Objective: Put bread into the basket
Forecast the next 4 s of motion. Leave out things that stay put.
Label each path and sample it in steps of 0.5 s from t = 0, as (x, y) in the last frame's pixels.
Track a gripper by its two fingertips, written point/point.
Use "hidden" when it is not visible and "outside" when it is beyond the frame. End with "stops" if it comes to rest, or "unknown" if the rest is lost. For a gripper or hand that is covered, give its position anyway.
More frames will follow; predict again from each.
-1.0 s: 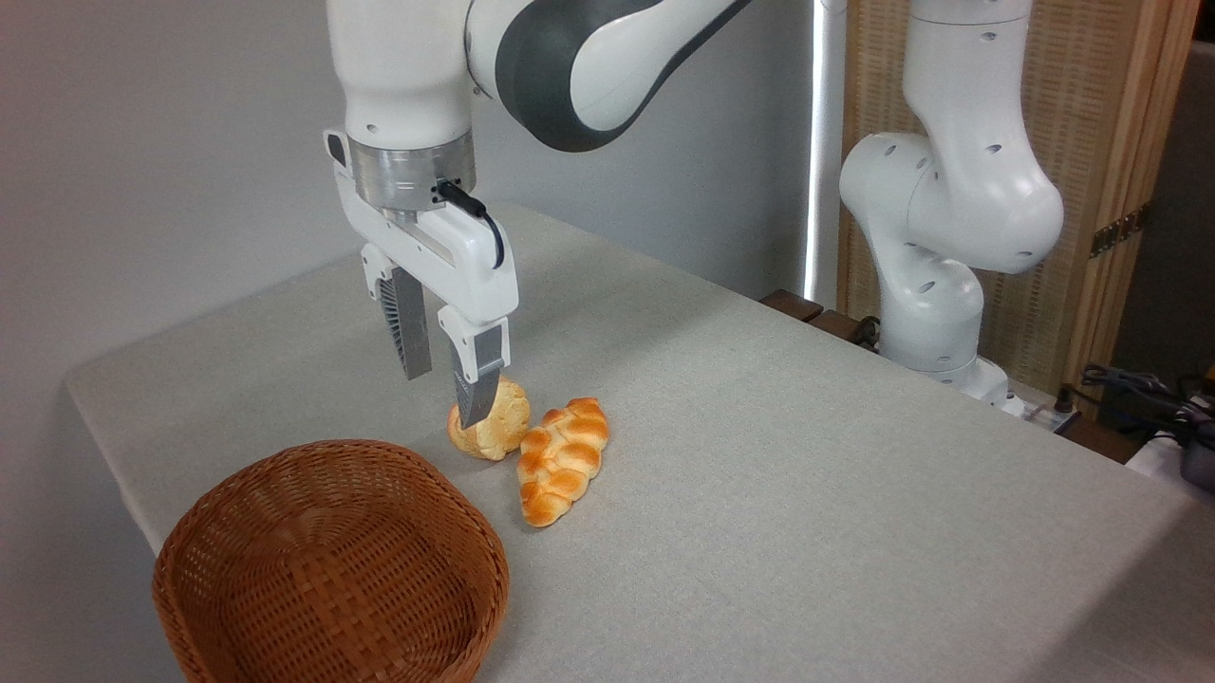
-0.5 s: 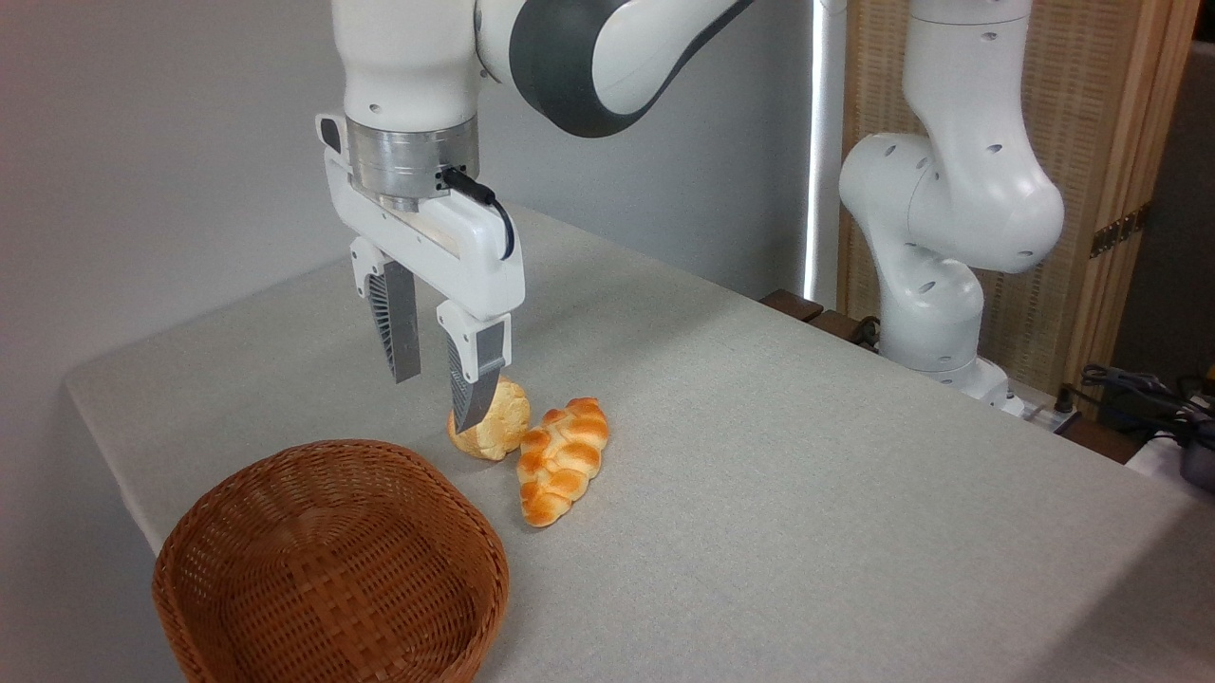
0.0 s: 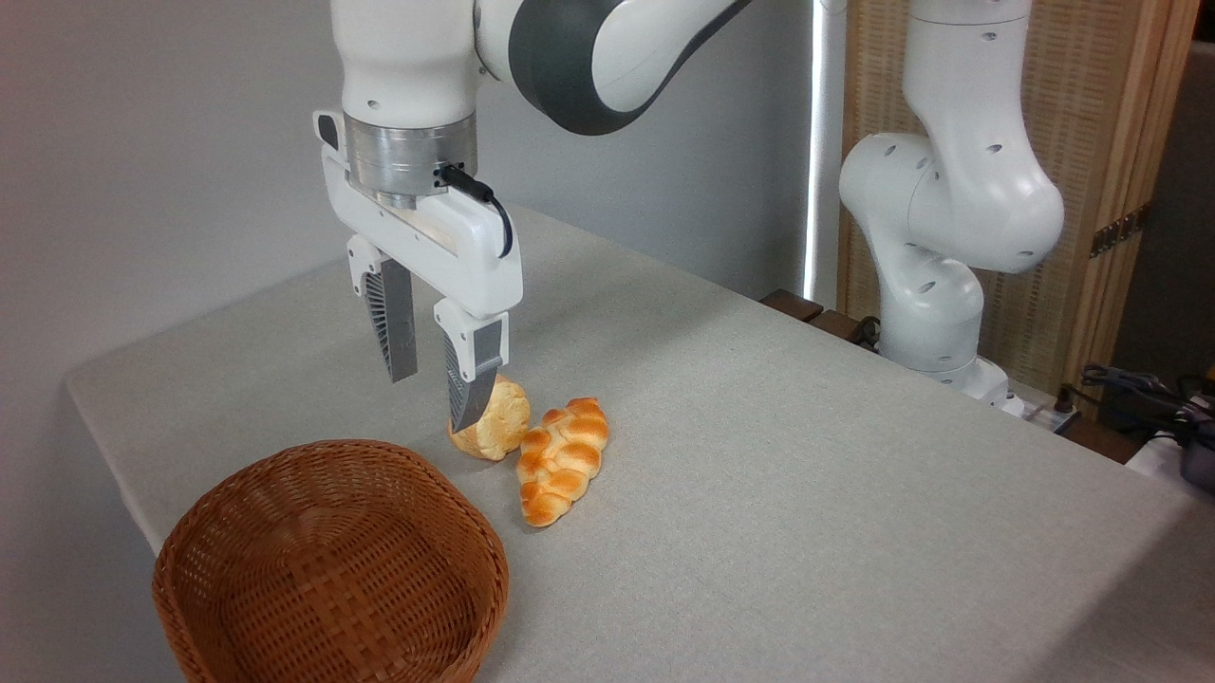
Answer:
round golden bread roll: (490, 417) (490, 417) (490, 417) (490, 417) (490, 417) (477, 411) (420, 405) (340, 402) (290, 475)
white gripper with gray fingers: (402, 378)/(465, 429) (404, 379)/(473, 425) (424, 383)/(488, 421) (444, 387)/(503, 417) (465, 394)/(507, 419) (459, 387)/(495, 412) (406, 383)/(440, 409) (334, 387)/(364, 412) (322, 420)/(355, 451)

